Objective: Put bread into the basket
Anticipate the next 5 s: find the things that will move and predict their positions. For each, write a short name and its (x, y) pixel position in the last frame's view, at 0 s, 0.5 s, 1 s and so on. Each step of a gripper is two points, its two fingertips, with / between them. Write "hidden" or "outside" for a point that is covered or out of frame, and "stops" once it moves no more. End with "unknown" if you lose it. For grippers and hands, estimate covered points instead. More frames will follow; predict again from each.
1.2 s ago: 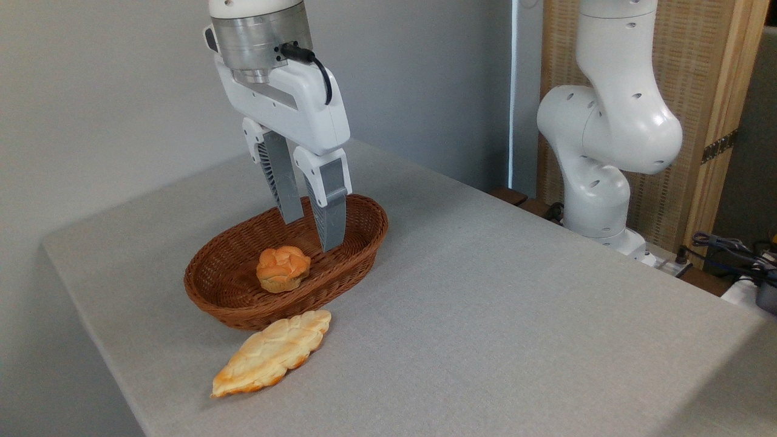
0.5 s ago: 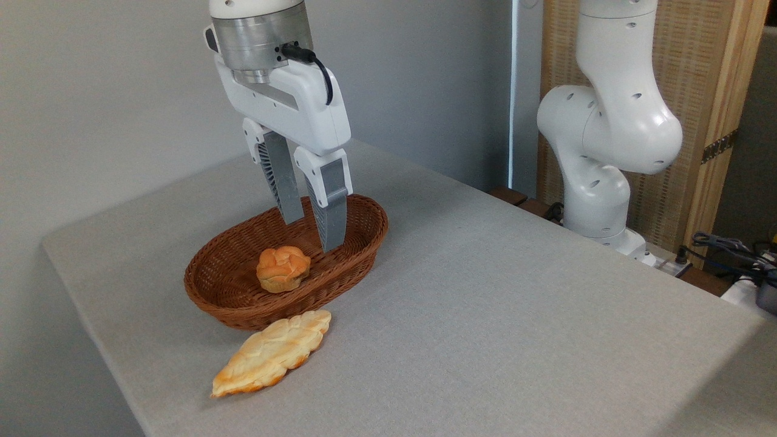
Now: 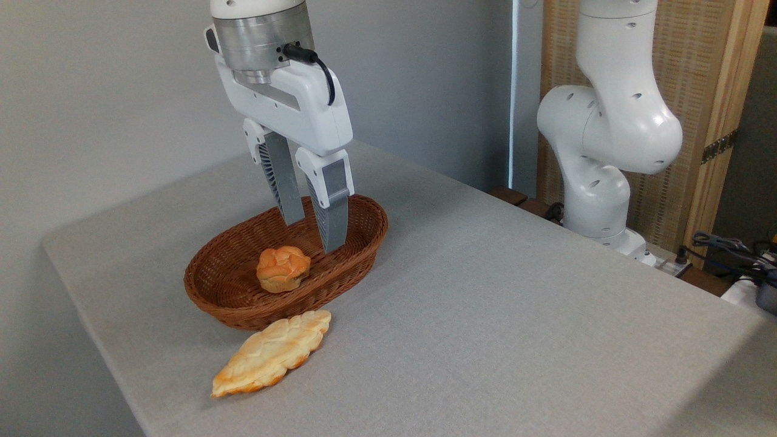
long pale braided bread: (272, 352) (272, 352) (272, 352) (272, 353) (273, 353) (269, 351) (246, 322) (255, 226) (317, 213) (330, 238) (330, 244)
white gripper with gray fingers: (295, 222)/(334, 250) (261, 260)/(304, 289) (222, 331)/(274, 363) (229, 361)/(282, 391) (236, 360)/(279, 388) (235, 356)/(271, 383) (212, 325)/(244, 352) (226, 228)/(251, 252) (287, 204)/(311, 224) (297, 205)/(322, 229) (267, 210)/(300, 236)

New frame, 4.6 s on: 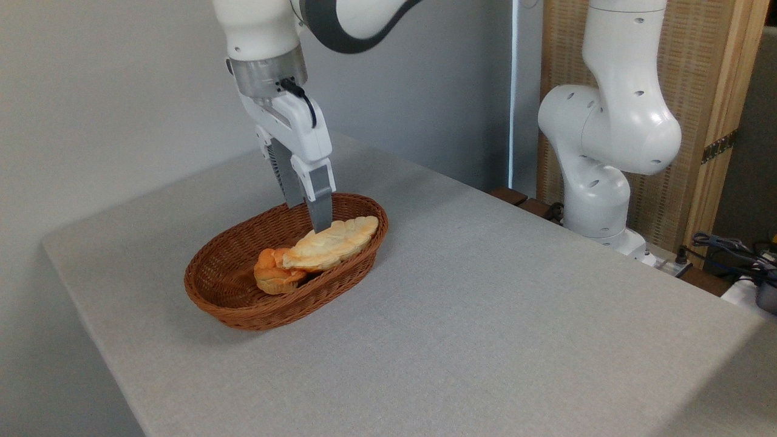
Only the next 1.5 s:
white gripper with gray fingers: (296, 205)/(322, 231) (260, 211)/(295, 237) (282, 210)/(319, 235) (299, 204)/(336, 229)

